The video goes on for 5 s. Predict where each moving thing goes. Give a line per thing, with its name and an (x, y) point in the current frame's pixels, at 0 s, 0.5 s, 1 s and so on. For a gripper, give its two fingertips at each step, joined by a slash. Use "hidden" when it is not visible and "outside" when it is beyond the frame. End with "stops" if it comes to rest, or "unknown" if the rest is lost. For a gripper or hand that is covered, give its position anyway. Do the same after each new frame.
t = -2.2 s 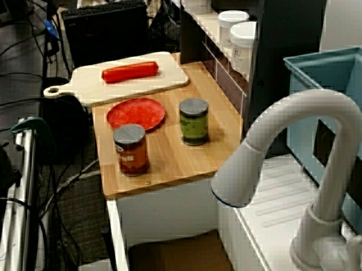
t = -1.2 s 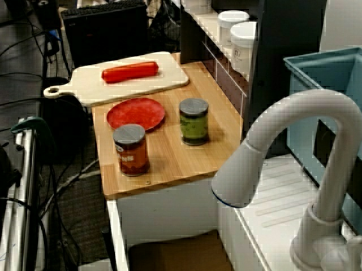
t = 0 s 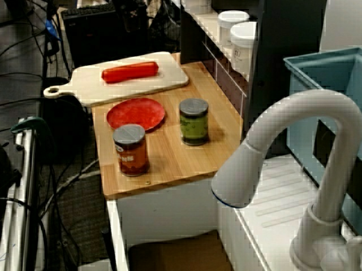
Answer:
red sausage: (130, 72) (130, 72) (130, 72) (130, 72) (130, 72) (130, 72) (130, 72) (130, 72) (130, 71) (129, 69) (124, 66)
black robot gripper: (134, 32)/(131, 18) (134, 33)/(132, 19) (135, 38)/(131, 25) (132, 52)/(128, 38) (127, 65)/(123, 50) (128, 66)/(124, 52) (128, 70)/(124, 55) (129, 75)/(124, 62) (129, 81)/(125, 69) (128, 81)/(126, 70) (124, 77)/(122, 67)

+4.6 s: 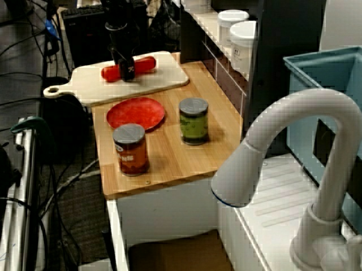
red sausage: (128, 69) (125, 64) (127, 54) (129, 69) (126, 81) (127, 91) (130, 97) (138, 107) (140, 110) stops
black robot gripper: (128, 80)/(126, 70) (124, 75)/(122, 65) (126, 66)/(123, 55) (126, 82)/(124, 70) (122, 95)/(120, 82) (122, 104)/(120, 92) (126, 110)/(125, 98) (133, 110)/(132, 98) (130, 108)/(129, 94) (119, 94)/(123, 79) (108, 101)/(122, 85)

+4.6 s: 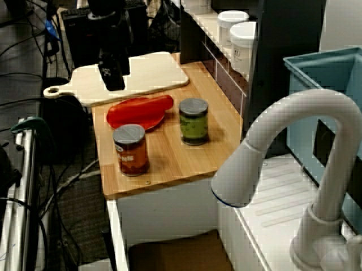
black robot gripper: (116, 90)/(122, 75) (106, 103)/(121, 88) (96, 117)/(121, 102) (87, 129)/(117, 113) (76, 140)/(110, 122) (80, 143)/(109, 121) (87, 145)/(112, 123) (101, 147)/(118, 124) (107, 147)/(119, 123) (105, 152)/(115, 127) (108, 154)/(117, 129)

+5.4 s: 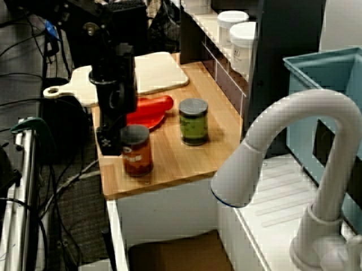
orange beans can: (135, 151) (156, 142) (174, 138) (178, 136) (179, 136) (179, 136) (179, 136) (179, 136) (179, 136) (172, 135) (149, 132)
green can: (194, 122) (194, 122) (194, 122) (194, 121) (195, 120) (195, 120) (195, 120) (194, 119) (191, 117) (186, 112) (180, 107)
black robot gripper: (113, 155)/(120, 130) (138, 150)/(143, 127) (158, 146)/(162, 123) (159, 142)/(164, 118) (155, 125)/(159, 103) (166, 116)/(169, 95) (186, 117)/(190, 99) (197, 130)/(202, 110) (199, 142)/(203, 123) (186, 146)/(191, 126) (161, 143)/(167, 124)

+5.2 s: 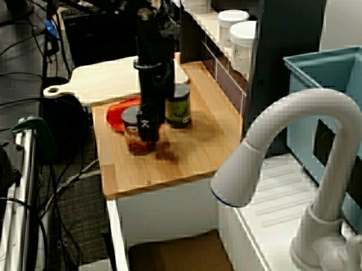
orange beans can: (139, 130) (116, 134) (109, 139) (109, 139) (109, 139) (109, 139) (109, 139) (109, 139) (109, 139) (109, 139) (117, 142)
black robot gripper: (149, 141)/(157, 123) (126, 138)/(135, 119) (122, 138)/(134, 120) (137, 132)/(145, 115) (140, 124)/(149, 110) (126, 111)/(138, 97) (102, 104)/(118, 89) (80, 101)/(101, 86) (67, 112)/(91, 99) (71, 127)/(97, 113) (87, 140)/(114, 125)

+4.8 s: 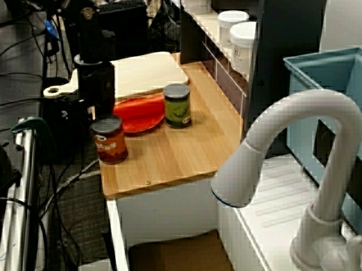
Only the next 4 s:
orange beans can: (109, 139) (128, 145) (148, 154) (185, 241) hidden hidden hidden hidden hidden
black robot gripper: (78, 134)/(104, 120) (102, 149)/(129, 133) (123, 163)/(148, 146) (124, 175)/(148, 158) (124, 165)/(148, 147) (129, 142)/(152, 124) (133, 119)/(155, 102) (137, 99)/(159, 84) (139, 93)/(162, 78)

